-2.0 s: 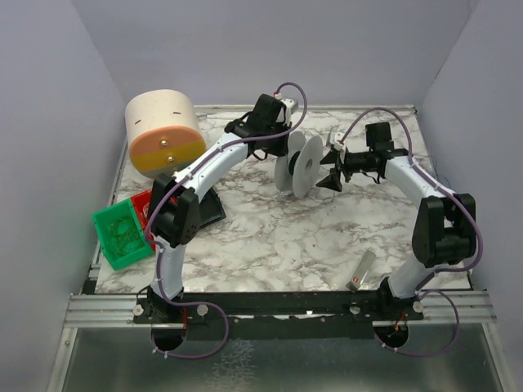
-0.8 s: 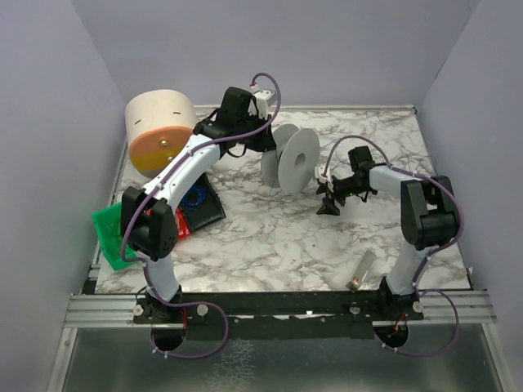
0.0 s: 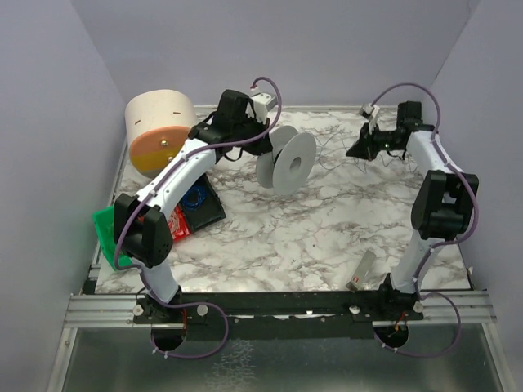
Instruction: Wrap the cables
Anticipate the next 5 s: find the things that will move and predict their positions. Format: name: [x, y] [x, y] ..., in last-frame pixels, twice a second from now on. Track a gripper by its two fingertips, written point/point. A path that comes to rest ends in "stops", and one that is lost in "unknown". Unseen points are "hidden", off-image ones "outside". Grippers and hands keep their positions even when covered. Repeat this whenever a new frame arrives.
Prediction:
white plastic spool: [286, 160] [284, 165] [287, 159] [290, 148] [286, 139] [279, 149] [271, 162] [260, 159] [261, 159] [257, 147] [252, 143]
thin blue cable: [358, 158] [360, 163] [362, 166] [365, 168] [365, 169] [360, 172] [355, 169] [347, 172] stops
robot's left gripper: [272, 148]/[272, 148] [274, 154]/[274, 154] [277, 154]/[277, 154] [275, 139]/[275, 139] [264, 127]/[264, 127] [258, 137]/[258, 137] [255, 153]/[255, 153] [243, 149]/[243, 149] [246, 149]/[246, 149] [236, 138]/[236, 138] [231, 136]/[231, 136]
robot's right gripper: [345, 153]/[345, 153] [321, 146]/[321, 146] [297, 165]/[297, 165] [291, 188]/[291, 188] [295, 188]/[295, 188] [321, 166]/[321, 166] [339, 139]/[339, 139] [312, 134]/[312, 134] [299, 152]/[301, 144] [297, 176]/[299, 168] [295, 185]/[295, 173]

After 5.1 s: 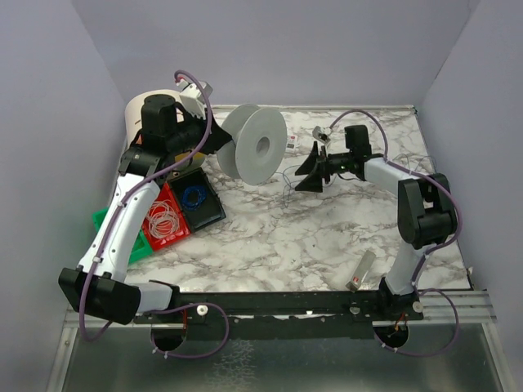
white plastic spool: [252, 144] [252, 142] [250, 143] [254, 153] [255, 159] [253, 158] [247, 153] [248, 144] [258, 140] [256, 145] [253, 150]
thin blue cable: [345, 174] [345, 172] [345, 168] [345, 168] [345, 169] [345, 168] [342, 174] [340, 179] [349, 174] [348, 168] [345, 162]
robot's left gripper: [230, 135]/[230, 135] [230, 134]/[230, 134] [227, 133]/[227, 133] [238, 146]/[238, 146] [244, 153]/[244, 153] [242, 150]/[242, 150] [229, 145]/[229, 145] [229, 133]/[229, 133] [236, 132]/[236, 132] [240, 136]/[240, 136] [236, 142]/[236, 142]
robot's right gripper: [296, 188]/[295, 174] [290, 192]/[289, 178] [278, 184]/[278, 184] [295, 156]/[295, 156] [293, 162]/[293, 162] [274, 157]/[274, 157] [248, 197]/[248, 197] [262, 180]/[262, 180] [292, 153]/[292, 153] [319, 126]/[319, 126] [303, 126]/[303, 126]

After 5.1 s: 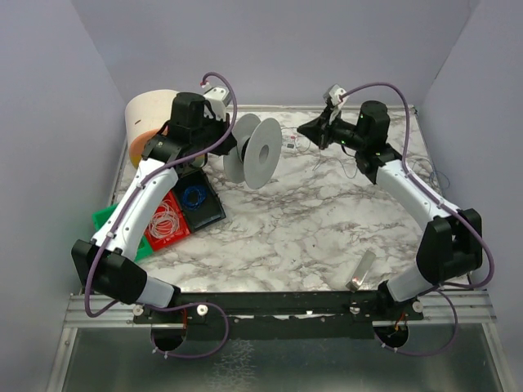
white plastic spool: [253, 151] [253, 157] [248, 153] [244, 150] [260, 158] [259, 170] [258, 163] [256, 154] [252, 146] [257, 126] [265, 121]
thin blue cable: [345, 160] [343, 168] [340, 171] [334, 180] [343, 179] [345, 176] [342, 173] [340, 175] [334, 175] [335, 169] [341, 165]
robot's left gripper: [235, 142]/[235, 142] [237, 143]/[237, 143] [232, 139]/[232, 139] [229, 137]/[229, 137] [245, 144]/[245, 144] [247, 154]/[247, 154] [247, 147]/[247, 147] [244, 143]/[244, 143] [239, 133]/[239, 133] [244, 108]/[244, 108] [253, 109]/[253, 109]
robot's right gripper: [298, 129]/[298, 129] [286, 156]/[286, 156] [283, 171]/[283, 171] [279, 184]/[279, 184] [299, 166]/[299, 166] [311, 155]/[311, 155] [303, 153]/[303, 153] [289, 159]/[289, 159] [271, 169]/[271, 169] [267, 174]/[267, 174] [271, 178]/[272, 178]

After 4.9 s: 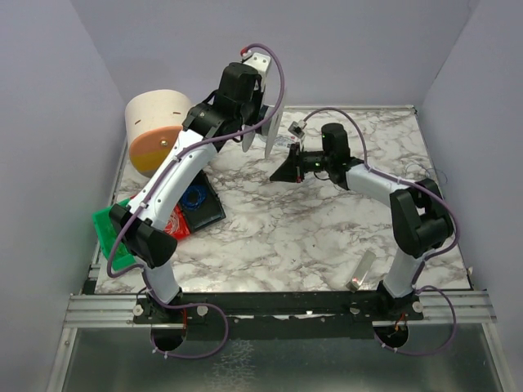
white plastic spool: [263, 122] [272, 117] [281, 125] [283, 126] [284, 127] [286, 126] [287, 124] [288, 123] [288, 122] [285, 125] [272, 132]
thin blue cable: [340, 163] [347, 170] [350, 173] [353, 172] [350, 178] [350, 179] [350, 178] [352, 176] [353, 174] [354, 168] [353, 153]
robot's left gripper: [252, 108]/[252, 108] [259, 103]/[259, 103] [268, 111]/[268, 111] [269, 111]/[269, 111] [270, 112]/[270, 112] [273, 109]/[273, 109] [273, 109]/[273, 109] [273, 109]/[273, 109] [273, 106]/[273, 106] [271, 114]/[271, 114] [259, 119]/[259, 119]
robot's right gripper: [270, 178]/[270, 178] [290, 172]/[291, 161] [294, 174]/[298, 160] [297, 170]/[303, 157] [314, 169]/[315, 156] [308, 172]/[310, 162] [297, 181]/[299, 173] [296, 183]/[296, 176] [291, 184]/[293, 179] [311, 165]/[311, 165] [323, 138]/[323, 138]

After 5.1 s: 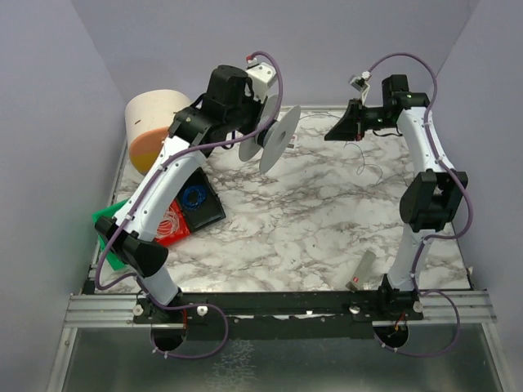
white plastic spool: [269, 133] [271, 136] [273, 133] [262, 120] [271, 120] [280, 131] [285, 130] [288, 133] [288, 137] [287, 134] [283, 139]
thin blue cable: [353, 150] [358, 158] [336, 179] [315, 193] [333, 201] [338, 195] [348, 179] [361, 161] [361, 163] [354, 172] [343, 182]
robot's left gripper: [258, 119]/[258, 119] [261, 121]/[261, 121] [264, 121]/[264, 121] [248, 107]/[248, 107] [252, 104]/[252, 104] [260, 119]/[260, 119] [262, 122]/[262, 122] [264, 130]/[264, 130] [262, 128]/[262, 128] [268, 131]/[268, 131] [270, 129]/[270, 129]
robot's right gripper: [324, 138]/[324, 138] [310, 146]/[310, 146] [277, 175]/[277, 175] [271, 207]/[271, 207] [287, 182]/[287, 182] [310, 147]/[310, 147] [326, 123]/[326, 123] [335, 98]/[335, 98] [330, 128]/[330, 128] [318, 136]/[318, 136] [288, 144]/[288, 144]

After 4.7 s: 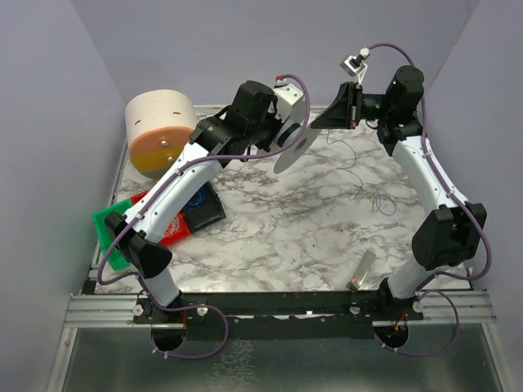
white plastic spool: [288, 136] [281, 141] [274, 141] [272, 124] [282, 122] [289, 125] [289, 123] [287, 141] [282, 133] [276, 125] [270, 117]
thin blue cable: [353, 171] [336, 188] [319, 206] [304, 216] [312, 209] [324, 185] [346, 147] [331, 132] [333, 163] [308, 186] [283, 208]
robot's left gripper: [270, 133]/[270, 133] [265, 132]/[265, 132] [256, 136]/[256, 136] [249, 120]/[249, 120] [259, 117]/[259, 117] [264, 125]/[264, 125] [263, 124]/[263, 124] [264, 137]/[264, 137] [260, 130]/[260, 130] [254, 125]/[254, 125] [248, 117]/[248, 117]
robot's right gripper: [310, 127]/[310, 127] [273, 165]/[273, 165] [265, 207]/[265, 207] [269, 211]/[269, 211] [300, 168]/[300, 168] [325, 125]/[325, 125] [360, 99]/[360, 99] [328, 119]/[328, 119] [305, 141]/[305, 141] [273, 177]/[273, 177] [270, 194]/[270, 194]

